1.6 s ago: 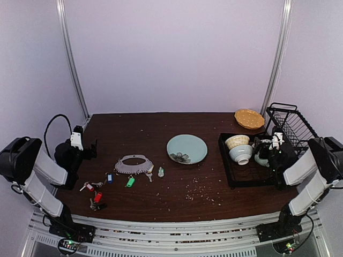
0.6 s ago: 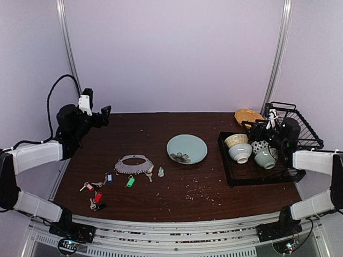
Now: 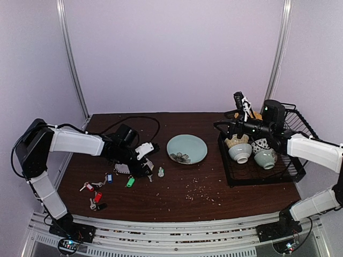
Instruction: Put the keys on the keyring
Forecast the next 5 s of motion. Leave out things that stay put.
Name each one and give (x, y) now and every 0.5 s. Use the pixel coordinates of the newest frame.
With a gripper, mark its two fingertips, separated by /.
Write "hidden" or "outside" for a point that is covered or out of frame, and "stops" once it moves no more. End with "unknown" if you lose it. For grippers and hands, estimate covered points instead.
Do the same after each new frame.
large metal keyring plate with attached green and yellow tagged keys: (134, 165) (132, 166) (131, 167) (131, 167) (131, 167) (132, 167) (145, 161) (163, 154) (167, 150) (163, 148) (158, 145)
robot's left gripper: (146, 162)/(151, 173) (141, 165)/(143, 172) (139, 168)/(141, 176) (135, 158)/(135, 164) (136, 170)/(136, 176) (136, 172)/(137, 176) (147, 177)/(147, 177) (169, 160)/(169, 160) (167, 162)/(167, 162) (165, 159)/(165, 159) (165, 163)/(165, 163)
robot's right gripper: (215, 123)/(224, 114) (206, 134)/(215, 123) (206, 136)/(216, 124) (206, 136)/(215, 124) (209, 141)/(218, 128) (209, 141)/(218, 127) (209, 139)/(219, 126) (191, 149)/(193, 141) (191, 129)/(196, 124) (173, 134)/(181, 134) (169, 146)/(170, 146)

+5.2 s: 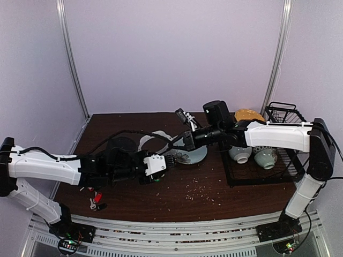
large metal keyring plate with attached green and yellow tagged keys: (156, 143) (163, 141) (168, 148) (164, 142) (164, 134) (166, 129) (166, 128) (166, 126) (166, 124) stops
robot's left gripper: (166, 159)/(168, 169) (134, 107)/(149, 127) (160, 144)/(161, 147) (159, 141)/(159, 141) (155, 126)/(155, 126) (160, 124)/(160, 124) (161, 124)/(161, 124) (161, 122)/(161, 122) (160, 119)/(160, 119) stops
robot's right gripper: (170, 145)/(170, 145) (183, 135)/(183, 135) (187, 144)/(187, 144) (186, 137)/(189, 124) (200, 130)/(204, 124) (185, 134)/(187, 131) (184, 137)/(186, 134) (178, 133)/(183, 130) (176, 136)/(180, 133) (179, 140)/(182, 137) (174, 133)/(178, 130)

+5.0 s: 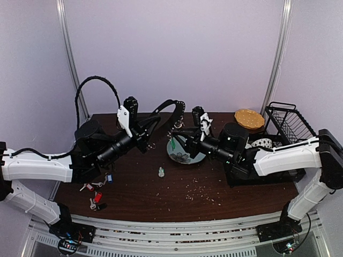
large metal keyring plate with attached green and yellow tagged keys: (165, 122) (164, 122) (164, 122) (164, 122) (163, 122) (162, 122) (161, 124) (166, 144) (168, 144) (170, 147) (171, 152)
robot's left gripper: (159, 117)/(159, 117) (159, 118)/(159, 118) (158, 118)/(158, 118) (159, 118)/(159, 118) (158, 118)/(158, 118) (151, 116)/(151, 116) (155, 122)/(155, 123) (162, 135)/(164, 142) (167, 141)/(167, 141) (172, 148)/(172, 148) (172, 153)/(172, 153)
robot's right gripper: (174, 133)/(178, 129) (171, 131)/(176, 127) (171, 134)/(177, 130) (173, 132)/(177, 129) (174, 131)/(174, 131) (177, 130)/(177, 130) (180, 130)/(180, 130) (182, 134)/(182, 134) (184, 137)/(184, 137) (192, 144)/(192, 144) (192, 153)/(192, 153)

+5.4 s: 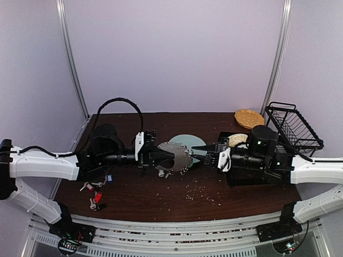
large metal keyring plate with attached green and yellow tagged keys: (172, 156) (171, 150) (168, 144) (167, 147) (167, 150) (167, 150) (166, 148) (163, 146) (164, 150) (166, 155) (167, 155)
robot's left gripper: (173, 156)/(173, 156) (172, 152)/(172, 152) (168, 144)/(168, 144) (167, 145)/(167, 145) (169, 150)/(169, 150) (169, 150)/(169, 150) (166, 148)/(166, 148) (163, 143)/(163, 143) (166, 148)/(166, 148) (169, 155)/(169, 155) (169, 156)/(169, 156)
robot's right gripper: (192, 154)/(193, 148) (202, 153)/(207, 132) (192, 138)/(193, 129) (188, 150)/(188, 142) (187, 149)/(187, 144) (187, 148)/(187, 147) (185, 139)/(185, 139) (180, 134)/(180, 134) (183, 146)/(183, 142) (188, 153)/(188, 145) (185, 156)/(185, 149)

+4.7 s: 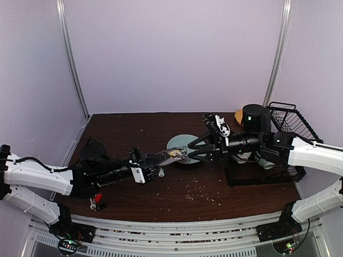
large metal keyring plate with attached green and yellow tagged keys: (167, 156) (167, 155) (166, 154) (166, 153) (168, 153) (170, 150) (172, 165) (172, 166) (172, 167) (177, 174) (188, 187)
robot's left gripper: (168, 156)/(168, 156) (169, 155)/(169, 155) (170, 152)/(170, 152) (169, 151)/(169, 151) (170, 152)/(170, 152) (172, 149)/(172, 149) (172, 163)/(172, 163) (172, 165)/(172, 165) (174, 166)/(174, 167) (174, 166)/(177, 176) (170, 170)/(174, 189)
robot's right gripper: (189, 155)/(188, 147) (184, 153)/(184, 150) (186, 150)/(186, 150) (187, 148)/(187, 148) (190, 146)/(190, 146) (189, 142)/(189, 142) (189, 158)/(189, 158) (190, 161)/(190, 161) (189, 162)/(189, 162) (190, 164)/(190, 164) (191, 170)/(191, 170)

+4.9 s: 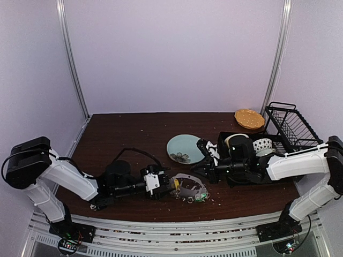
key with red and white tag: hidden hidden (87, 187) (87, 187) (87, 187) (86, 187) (84, 187) (84, 187) (83, 187) (88, 178) (102, 156)
robot's left gripper: (170, 169)/(174, 188) (161, 163)/(166, 177) (133, 150)/(145, 154) (93, 163)/(104, 160) (81, 178)/(91, 178) (84, 184)/(90, 185) (86, 185)/(89, 185) (85, 175)/(92, 175) (85, 184)/(88, 184) (87, 181)/(88, 181) (92, 167)/(92, 167)
robot's right gripper: (191, 169)/(191, 169) (193, 171)/(193, 171) (193, 169)/(195, 166) (195, 163)/(198, 160) (200, 156)/(203, 153) stops

